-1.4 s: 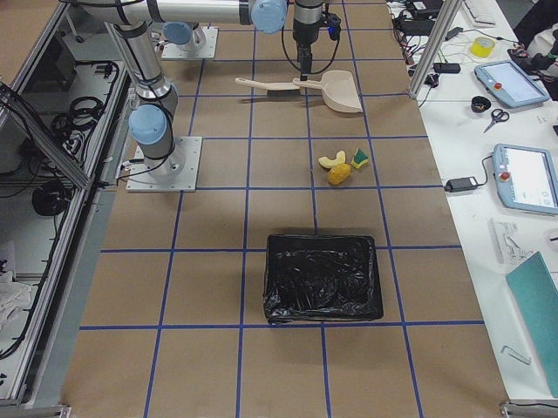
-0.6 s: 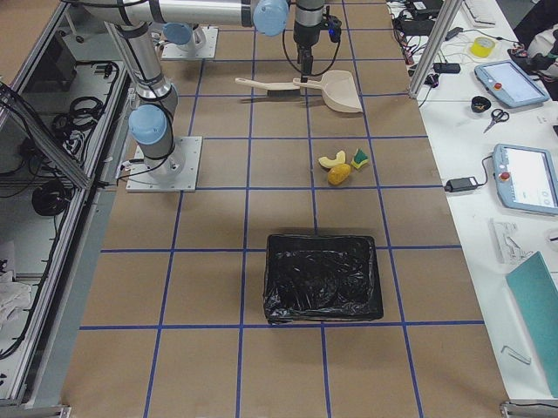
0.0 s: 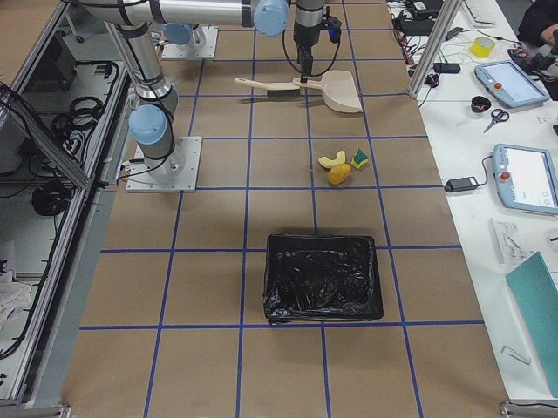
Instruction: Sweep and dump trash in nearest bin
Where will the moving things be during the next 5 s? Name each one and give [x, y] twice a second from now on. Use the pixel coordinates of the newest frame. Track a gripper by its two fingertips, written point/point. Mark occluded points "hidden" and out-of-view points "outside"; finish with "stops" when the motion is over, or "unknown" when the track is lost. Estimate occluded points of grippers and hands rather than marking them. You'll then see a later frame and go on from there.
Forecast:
robot's left gripper: outside outside outside outside/[284, 0] [274, 2]/[270, 12] [262, 19]/[257, 29] [255, 34]/[249, 45] [249, 44]/[243, 56] [249, 56]/[244, 68] [248, 70]/[242, 82] [244, 76]/[239, 88]
robot's right gripper: [300, 65]/[303, 82] [300, 63]/[302, 81] [300, 63]/[302, 80] [305, 58]/[308, 74] [321, 72]/[324, 88] [330, 79]/[334, 94] [325, 77]/[330, 92] [314, 75]/[320, 88] [304, 78]/[311, 91] [300, 81]/[306, 93] [299, 83]/[304, 93]

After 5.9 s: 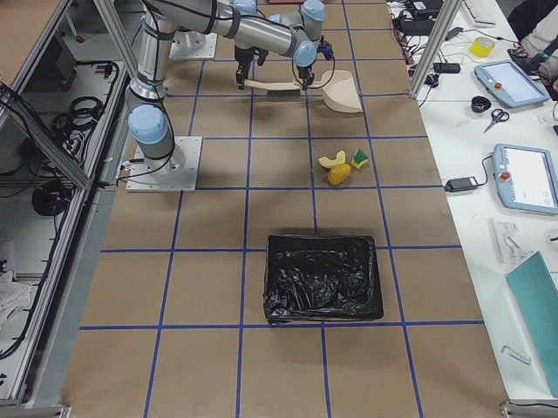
beige dustpan: [337, 91] [344, 90] [351, 90] [358, 90] [364, 109] [368, 130] [352, 157] [338, 183] [340, 188] [342, 194] [343, 199]
beige hand brush with black bristles: [272, 86] [274, 85] [277, 83] [279, 82] hidden hidden hidden [341, 81] [345, 90] [349, 99] [352, 108]
robot's left gripper: [245, 79]/[241, 87] [246, 80]/[243, 87] [247, 80]/[245, 84] [252, 69]/[250, 74] [265, 58]/[265, 63] [279, 57]/[279, 61] [300, 65]/[301, 69] [313, 74]/[314, 78] [319, 83]/[321, 86] [324, 95]/[326, 98] [323, 108]/[325, 112]
robot's right gripper: [301, 82]/[304, 90] [301, 84]/[303, 89] [307, 79]/[309, 84] [319, 88]/[322, 94] [326, 110]/[331, 115] [330, 138]/[337, 144] [322, 171]/[332, 176] [319, 205]/[330, 208] [324, 226]/[335, 228] [329, 232]/[339, 235] [332, 224]/[342, 226]

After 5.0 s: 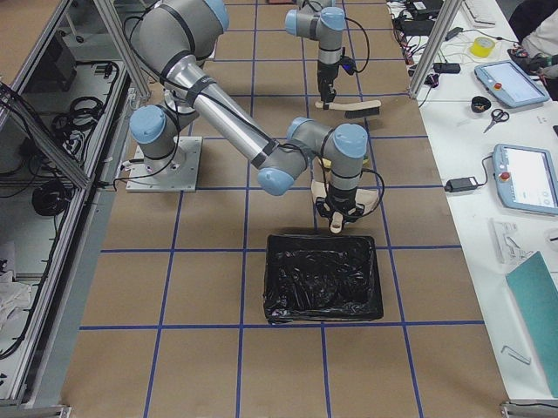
beige hand brush with black bristles: [352, 108] hidden hidden hidden hidden hidden [314, 176] hidden hidden [358, 143] [359, 145]
curved yellow pastry piece: [332, 160] [332, 160] [332, 160] [330, 164] [330, 166] hidden hidden [323, 184] stops
green and yellow sponge: [359, 159] [359, 159] [359, 159] [361, 164] [360, 170] [356, 177] stops
robot's left gripper: [323, 108]/[325, 111] [318, 121]/[320, 125] [307, 135]/[309, 139] [298, 150]/[300, 154] [300, 160]/[302, 164] [288, 172]/[290, 175] [277, 173]/[278, 176] [293, 158]/[295, 161] [321, 142]/[321, 145] [325, 136]/[324, 140] [321, 143]/[320, 147]

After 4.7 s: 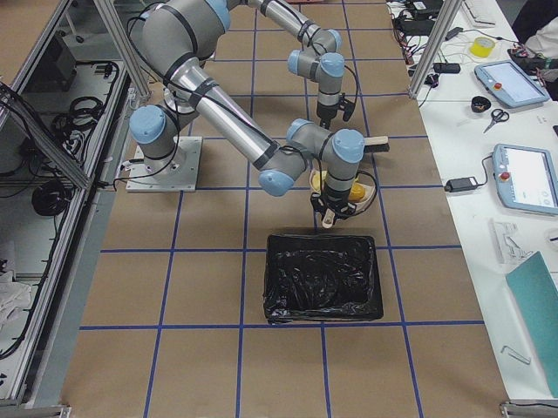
beige dustpan: [341, 193] [341, 193] [341, 193] [341, 192] [340, 191] [340, 189] [341, 183] [345, 169] [351, 153] [357, 136] [360, 131]
beige hand brush with black bristles: [358, 143] [360, 147] [361, 151] [359, 157] [355, 164] [353, 166] [355, 160] [354, 138] [351, 107] [348, 76] [332, 67]
curved yellow pastry piece: [323, 182] [323, 182] [323, 182] [323, 182] [323, 181] [324, 178] [326, 170] [330, 156] [335, 140] [341, 123] [344, 119]
orange-yellow potato-shaped lump: [354, 192] [354, 192] [355, 192] [355, 191] [354, 190] [355, 188] [357, 182] [361, 171] [366, 158] [371, 145] [374, 141]
green and yellow sponge: [352, 179] [352, 179] [352, 179] hidden hidden hidden hidden hidden hidden [351, 132] [352, 134]
robot's left gripper: [324, 138]/[323, 142] [321, 144]/[319, 148] [324, 147]/[323, 151] [326, 154]/[326, 157] [322, 160]/[321, 163] [310, 166]/[310, 170] [312, 161]/[311, 164] [320, 137]/[320, 140] [321, 94]/[321, 97] [319, 61]/[320, 65] [287, 58]/[287, 62]
robot's right gripper: [323, 220]/[333, 223] [323, 220]/[333, 223] [323, 219]/[333, 223] [323, 219]/[333, 223] [322, 217]/[332, 220] [322, 216]/[332, 220] [324, 210]/[333, 213] [323, 201]/[332, 204] [324, 191]/[333, 195] [330, 174]/[339, 178] [337, 163]/[346, 167]

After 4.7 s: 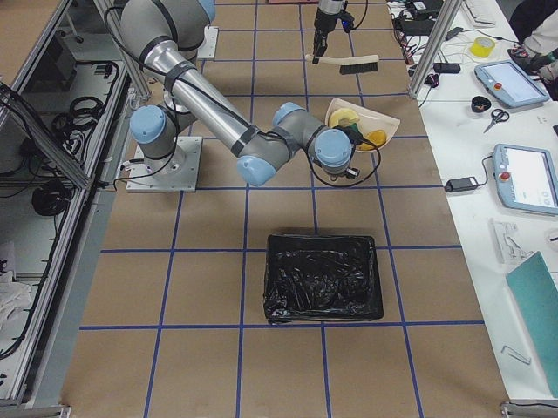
beige dustpan: [359, 129] [360, 132] [360, 135] [355, 145] [332, 177] [328, 205] [324, 233] [320, 258] [316, 265] [312, 272] [308, 283]
beige hand brush with black bristles: [347, 64] [323, 69] [298, 74] [280, 79] [278, 83] [275, 85] [273, 87] stops
curved yellow pastry piece: [344, 117] [344, 121] [345, 125] [339, 136] [316, 165] hidden hidden hidden hidden hidden hidden
orange-yellow potato-shaped lump: [373, 139] [374, 142] [375, 146] [369, 156] [345, 186] [341, 210] [337, 234] [334, 256] [331, 257] [329, 258] [327, 261]
green and yellow sponge: [351, 132] [352, 135] [352, 138] [346, 149] [323, 177] hidden hidden hidden hidden hidden hidden
robot's left gripper: [309, 58]/[309, 62] [275, 59]/[275, 63] [255, 63]/[254, 67] [251, 70]/[250, 74] [249, 72]/[248, 77] [247, 74]/[246, 78] [246, 73]/[244, 78] [249, 66]/[246, 78] [273, 44]/[271, 58] [292, 23]/[293, 36] [302, 8]/[300, 21]
robot's right gripper: [334, 168]/[343, 172] [339, 161]/[348, 165] [340, 169]/[350, 173] [326, 190]/[336, 195] [302, 226]/[314, 229] [296, 256]/[309, 259] [302, 278]/[316, 279] [297, 307]/[311, 309] [295, 319]/[310, 322] [295, 321]/[310, 323] [291, 325]/[306, 326]

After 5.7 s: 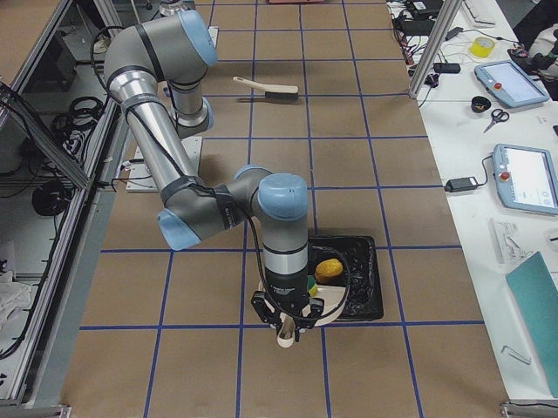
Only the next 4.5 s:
beige dustpan: [304, 307] [309, 298] [310, 294] [310, 293] [336, 262] [373, 218] [384, 173] [386, 128] [377, 100] [359, 86]
robot's right gripper: [280, 338]/[296, 341] [290, 323]/[307, 325] [293, 315]/[310, 317] [297, 308]/[314, 309] [325, 270]/[341, 272] [343, 217]/[357, 220] [354, 159]/[364, 163] [351, 120]/[357, 125] [338, 91]/[340, 97] [322, 73]/[323, 78]

